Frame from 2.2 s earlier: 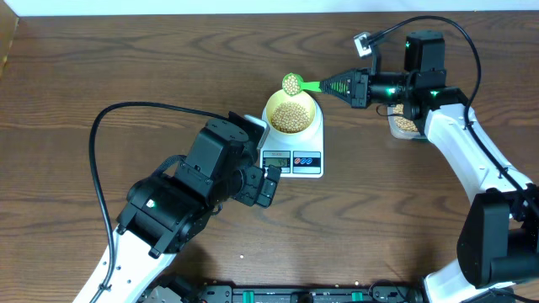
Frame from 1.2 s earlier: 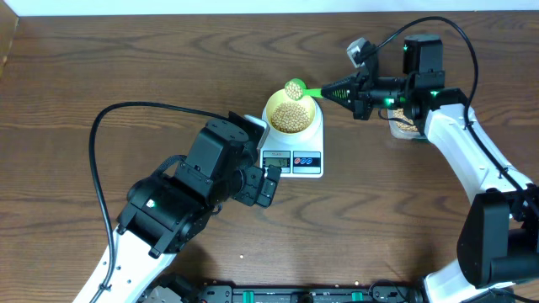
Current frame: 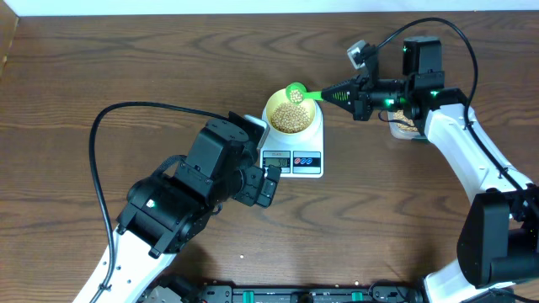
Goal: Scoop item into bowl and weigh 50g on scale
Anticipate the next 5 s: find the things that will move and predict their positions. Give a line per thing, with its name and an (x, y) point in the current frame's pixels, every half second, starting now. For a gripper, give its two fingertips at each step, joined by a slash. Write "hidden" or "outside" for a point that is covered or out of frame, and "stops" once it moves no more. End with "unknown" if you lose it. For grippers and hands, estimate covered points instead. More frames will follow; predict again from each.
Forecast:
green plastic scoop: (306, 94) (330, 88) (354, 83) (386, 84) (422, 98) (426, 109) (415, 113) stops
robot's right gripper: (323, 93)/(323, 93) (323, 89)/(323, 89) (349, 79)/(349, 79) (414, 83)/(414, 83) (444, 104)/(444, 104) (440, 107)/(440, 107) (416, 116)/(416, 116) (406, 116)/(448, 113) (429, 120)/(487, 112) (447, 178)/(513, 179) (406, 172)/(459, 164)

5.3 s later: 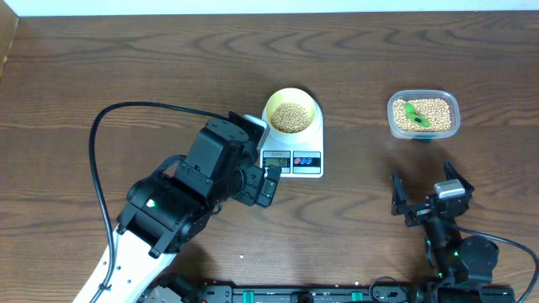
robot's left gripper: (237, 149)/(279, 171) (237, 149)/(279, 171) (237, 149)/(279, 171) (237, 149)/(279, 171) (237, 149)/(279, 171) (237, 149)/(279, 171) (237, 149)/(279, 171) (237, 149)/(279, 171) (237, 149)/(279, 171) (222, 147)/(267, 167) (100, 164)/(161, 161)
robot's right gripper: (394, 174)/(442, 163) (414, 168)/(463, 169) (416, 168)/(465, 171) (420, 163)/(471, 166) (416, 168)/(465, 170) (408, 169)/(455, 170) (406, 166)/(449, 170) stops

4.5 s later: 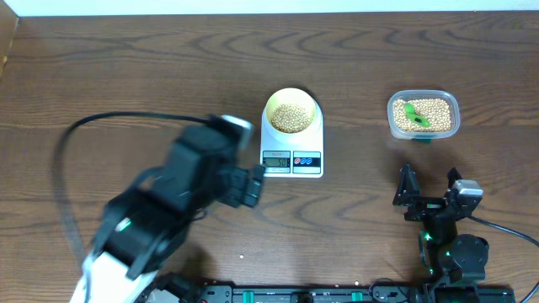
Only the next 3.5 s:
robot's left gripper: (222, 147)/(267, 167) (100, 164)/(161, 161) (128, 162)/(178, 161) (149, 166)/(193, 164) (150, 171)/(193, 167) stops

